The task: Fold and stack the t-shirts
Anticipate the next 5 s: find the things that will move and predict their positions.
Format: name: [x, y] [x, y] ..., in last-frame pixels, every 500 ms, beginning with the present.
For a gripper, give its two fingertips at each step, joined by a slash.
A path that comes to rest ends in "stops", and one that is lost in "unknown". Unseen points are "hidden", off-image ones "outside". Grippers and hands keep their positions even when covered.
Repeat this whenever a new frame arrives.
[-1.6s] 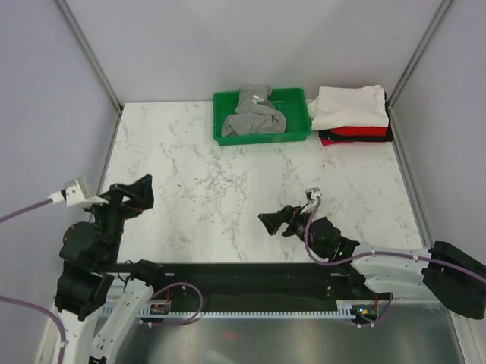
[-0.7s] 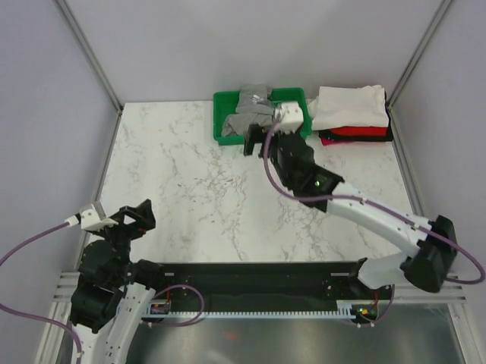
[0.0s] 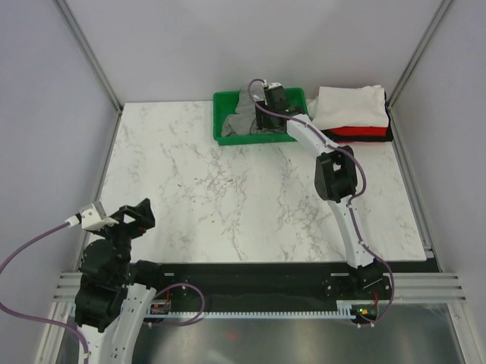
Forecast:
grey t-shirt: [254, 116] [265, 83] [276, 89] [290, 229] [290, 229] [290, 229] [290, 229] [290, 229] [290, 229] [274, 221] [259, 216]
robot's left gripper: [122, 208]/[146, 198] [121, 208]/[144, 198] [119, 208]/[143, 197] [135, 201]/[159, 193] [176, 205]/[194, 200] [239, 223]/[259, 228] [266, 272]/[283, 279] [284, 282]/[298, 289] [281, 284]/[292, 290] [258, 241]/[258, 241] [166, 190]/[166, 190]
robot's right gripper: [260, 125]/[276, 123] [256, 101]/[256, 101] [325, 35]/[350, 41] [310, 185]/[335, 193] [301, 205]/[326, 212] [301, 201]/[326, 210] [307, 201]/[331, 211] [309, 201]/[333, 212] [310, 202]/[335, 213] [308, 206]/[332, 216] [293, 230]/[315, 237]

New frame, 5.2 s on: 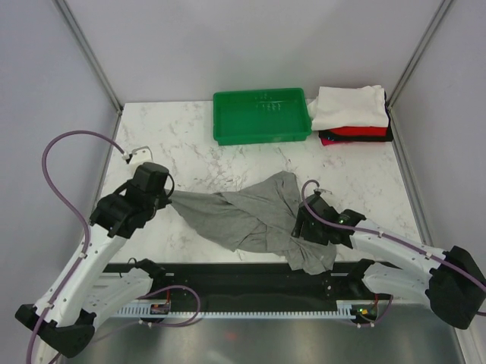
grey t-shirt: [263, 220] [254, 218] [244, 210] [249, 212] [256, 217] [256, 217] [256, 217] [235, 180] [214, 186] [240, 201] [251, 205]
robot's left gripper: [159, 194]/[159, 194] [155, 192]/[155, 192] [135, 184]/[135, 184] [155, 180]/[155, 180] [166, 196]/[166, 196] [168, 195]/[168, 195] [168, 194]/[168, 194] [140, 128]/[140, 128] [87, 113]/[87, 113] [166, 189]/[166, 189] [165, 199]/[165, 199]
robot's right gripper: [292, 234]/[309, 238] [302, 229]/[302, 229] [311, 170]/[311, 170] [309, 208]/[324, 210] [328, 203]/[340, 209] [326, 210]/[336, 216] [331, 210]/[331, 210] [347, 128]/[347, 128] [374, 123]/[375, 124] [323, 199]/[339, 207] [316, 227]/[325, 231]

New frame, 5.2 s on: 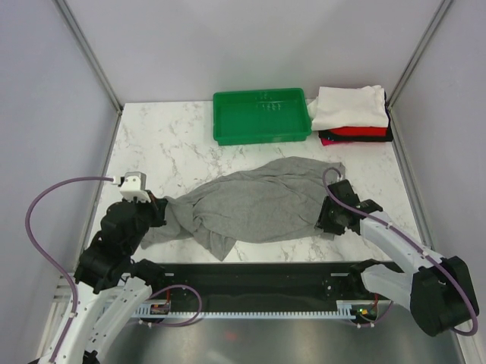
grey t-shirt: [251, 205] [251, 205] [251, 205] [251, 204] [234, 200] [222, 201] [238, 215] [255, 223] [258, 220] [258, 220] [258, 215]
robot's left gripper: [165, 199]/[165, 199] [165, 198]/[165, 198] [166, 198]/[166, 198] [166, 198]/[166, 198] [149, 175]/[149, 175] [46, 110]/[46, 110] outside [153, 32]/[153, 32] [180, 113]/[197, 112] [170, 157]/[186, 153] [177, 194]/[191, 189]
robot's right gripper: [315, 226]/[323, 230] [318, 217]/[326, 220] [320, 221]/[322, 222] [324, 219]/[324, 219] [331, 181]/[331, 181] [437, 138]/[437, 138] outside [361, 97]/[361, 97] [336, 126]/[360, 132] [313, 170]/[338, 178] [307, 172]/[328, 181]

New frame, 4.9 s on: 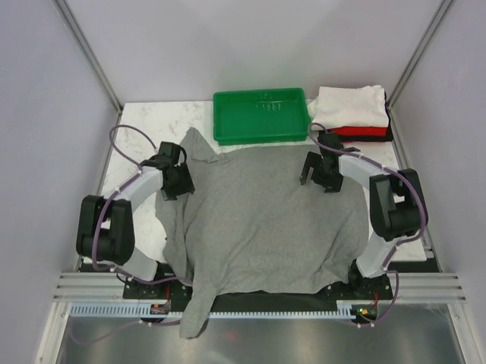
grey t-shirt: [258, 220] [257, 202] [256, 196] [256, 196] [255, 191] [251, 183] stops
robot's left gripper: [177, 198]/[191, 192] [177, 158]/[189, 153] [170, 133]/[184, 128] [166, 186]/[180, 179] [170, 199]/[182, 191] [162, 178]/[173, 170] [153, 193]/[166, 183] [179, 238]/[191, 229] [185, 239]/[190, 235] [187, 230]/[188, 230] [187, 228]/[188, 228]
robot's right gripper: [303, 183]/[325, 190] [311, 151]/[330, 161] [309, 148]/[328, 158] [316, 176]/[339, 185] [323, 186]/[345, 194] [321, 165]/[343, 172] [330, 155]/[353, 166] [342, 193]/[362, 211] [351, 212]/[365, 232] [351, 209]/[358, 220] [351, 217]/[351, 217]

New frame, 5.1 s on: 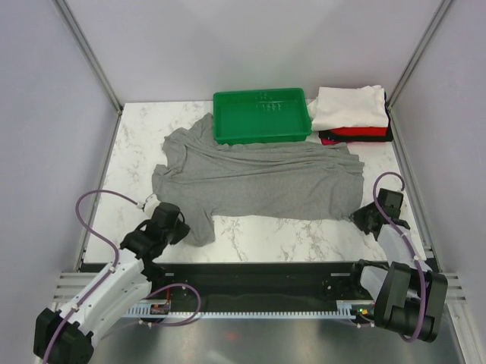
robot's left gripper: [187, 227]/[187, 227] [171, 203]/[171, 203] [142, 194]/[142, 194] [168, 224]/[182, 215] [185, 247]/[197, 241] [187, 244]/[202, 237] [183, 246]/[200, 238] [183, 255]/[197, 248] [193, 234]/[193, 234] [153, 203]/[153, 203] [158, 200]/[158, 200]
robot's right gripper: [351, 217]/[351, 217] [362, 201]/[362, 201] [364, 201]/[364, 201] [362, 202]/[362, 202] [362, 203]/[362, 203] [359, 206]/[359, 206] [356, 207]/[356, 207] [356, 206]/[356, 206] [355, 207]/[355, 207] [363, 197]/[363, 197] [380, 195]/[380, 195]

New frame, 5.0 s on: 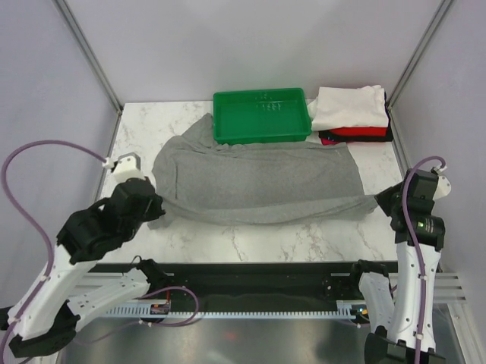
robot's left gripper: [161, 198]/[161, 198] [164, 172]/[164, 172] [171, 157]/[171, 157] [174, 143]/[181, 144] [153, 182]/[173, 171] [161, 224]/[176, 207] [158, 212]/[166, 200] [143, 185]/[143, 185] [141, 212]/[144, 205] [128, 206]/[138, 183] [149, 145]/[164, 133]
robot's right gripper: [380, 195]/[380, 195] [376, 193]/[376, 193] [367, 190]/[367, 190] [355, 176]/[357, 178] [356, 183]/[370, 201] [348, 215]/[356, 225] [353, 212]/[353, 212] [366, 210]/[366, 210] [367, 216]/[367, 216] [376, 204]/[386, 229] [341, 168]/[358, 185]

